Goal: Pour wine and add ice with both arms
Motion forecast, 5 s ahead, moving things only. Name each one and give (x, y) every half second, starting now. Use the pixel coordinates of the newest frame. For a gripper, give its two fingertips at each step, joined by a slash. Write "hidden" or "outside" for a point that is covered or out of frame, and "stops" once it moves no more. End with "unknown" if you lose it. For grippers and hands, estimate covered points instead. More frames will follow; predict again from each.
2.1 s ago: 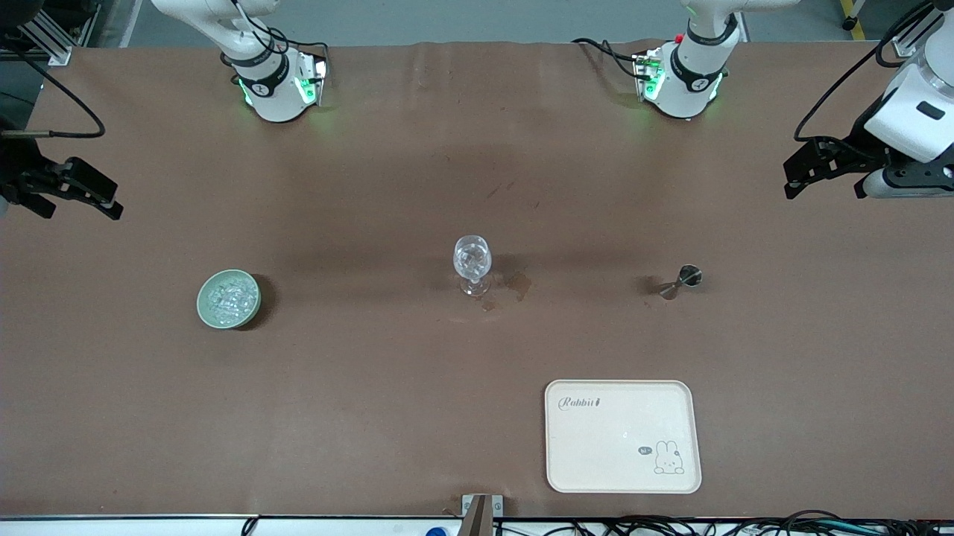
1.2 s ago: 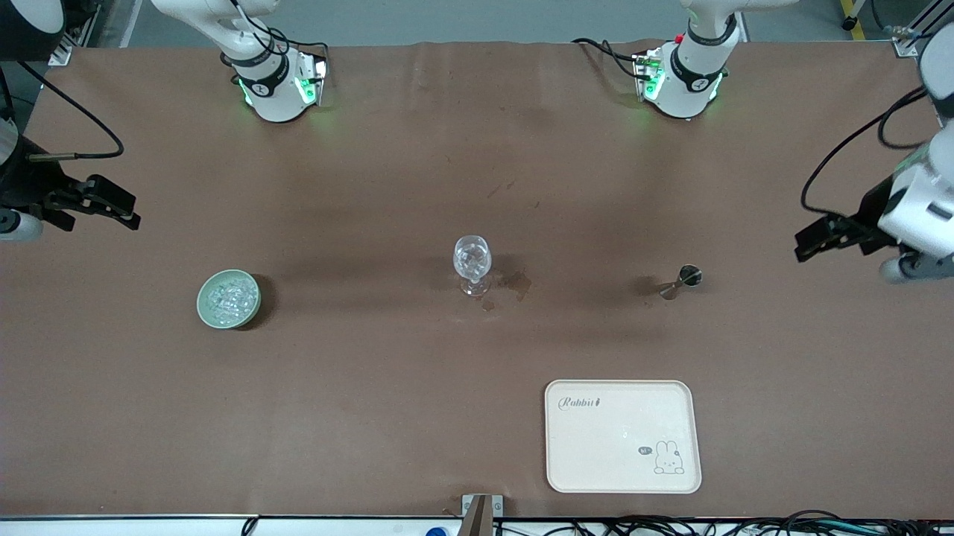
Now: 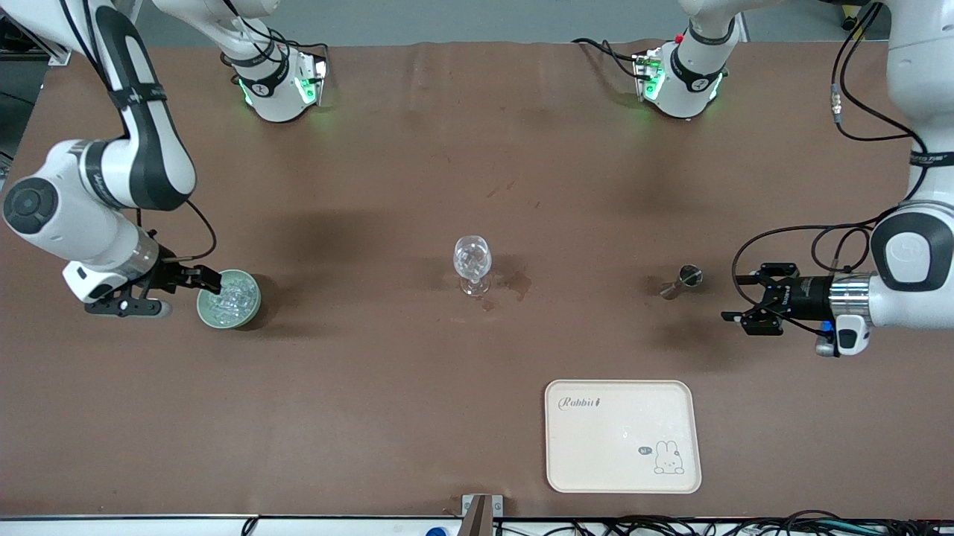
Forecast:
metal jigger: (681, 281) (681, 281) (681, 281) (681, 281) (681, 281) (681, 281) (681, 282) (679, 284) (667, 284) (635, 284) (603, 283)
clear ice cube: (232, 299) (232, 299) (232, 299) (232, 299) (232, 299) (232, 299) (224, 300) (181, 294) (133, 269) (116, 245) (99, 222)
robot's left gripper: (724, 315)/(735, 282) (709, 311)/(714, 279) (696, 306)/(699, 277) (689, 299)/(692, 273) (684, 298)/(686, 274) (676, 300)/(677, 277) (674, 296)/(675, 281) (673, 292)/(674, 283) (669, 292)/(669, 284) (653, 294)/(654, 285) (604, 289)/(606, 279)
robot's right gripper: (174, 288)/(215, 289) (207, 294)/(237, 295) (218, 296)/(244, 296) (218, 296)/(243, 296) (213, 299)/(238, 300) (222, 301)/(233, 301) (219, 304)/(229, 305) (174, 293)/(186, 293) (112, 261)/(126, 262) (77, 221)/(93, 222) (86, 207)/(101, 208)

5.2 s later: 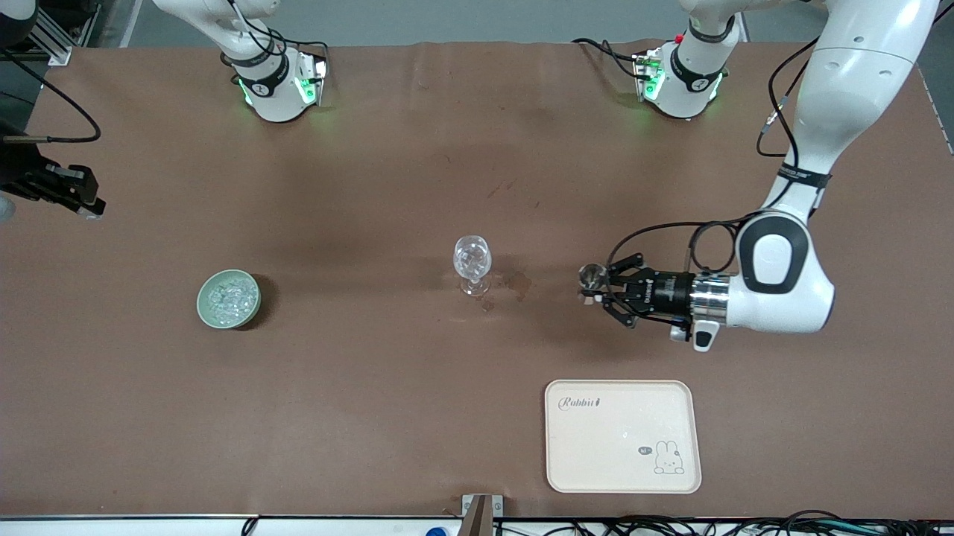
metal jigger: (590, 283) (549, 267) (507, 252) (493, 246) (486, 242) (484, 242) (484, 242) (484, 243) (483, 243) (486, 251) (529, 290)
robot's left gripper: (584, 291)/(586, 281) (522, 273)/(524, 262) (506, 261)/(508, 250) (502, 260)/(503, 249) (498, 255)/(499, 244) (499, 254)/(500, 244) (495, 250)/(496, 240) (499, 253)/(499, 243) (498, 252)/(498, 242) (496, 257)/(496, 246) (529, 292)/(528, 281)

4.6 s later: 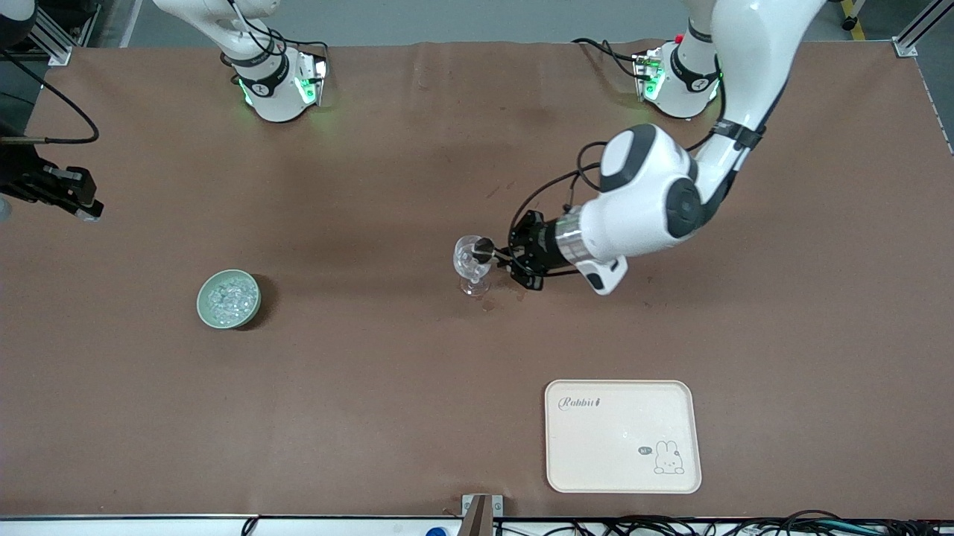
metal jigger: (487, 253) (546, 305) (626, 381) (646, 395) (663, 405) stops
clear ice cube: (89, 216) (100, 220) (228, 260) (344, 260) (459, 258) (474, 257) stops
robot's left gripper: (500, 264)/(500, 253) (549, 315)/(548, 302) (624, 394)/(621, 382) (657, 417)/(652, 407) (662, 418)/(657, 408) (656, 417)/(651, 407) (660, 416)/(654, 407) (671, 427)/(655, 397) (722, 409)/(711, 366) (764, 370)/(771, 329) (774, 335)/(804, 306)
robot's right gripper: (84, 211)/(99, 211) (90, 214)/(106, 214) (220, 258)/(234, 258) (379, 265)/(391, 268) (446, 252)/(458, 255) (470, 239)/(482, 242) (467, 248)/(479, 251) (465, 248)/(480, 251) (449, 246)/(488, 256) (354, 278)/(399, 289) (172, 279)/(219, 292)

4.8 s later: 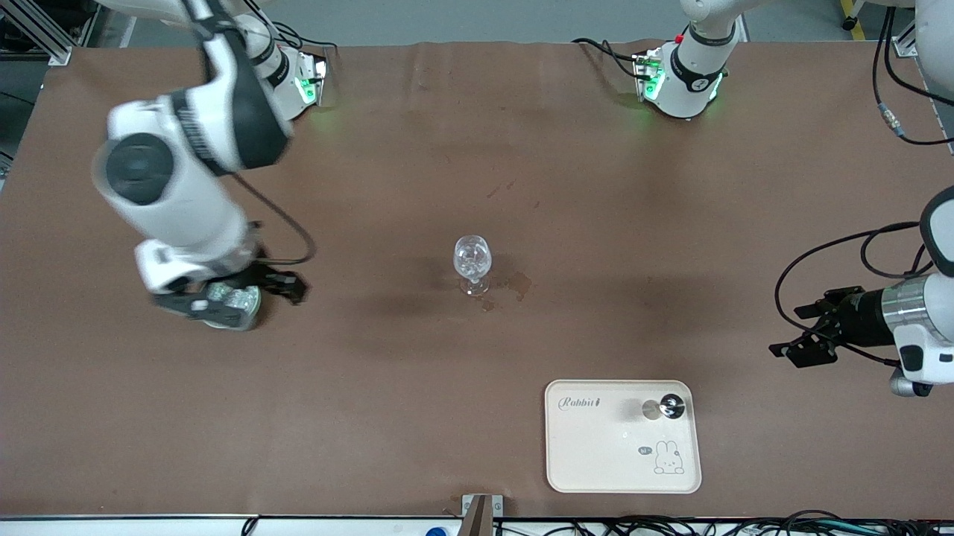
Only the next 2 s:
robot's left gripper: (774, 350)/(796, 315) (779, 317)/(817, 296) (785, 251)/(846, 251) (789, 193)/(854, 195) (792, 164)/(858, 165)
robot's right gripper: (248, 286)/(295, 299) (114, 260)/(163, 272) (79, 209)/(134, 214) (38, 176)/(101, 172) (29, 174)/(94, 166)

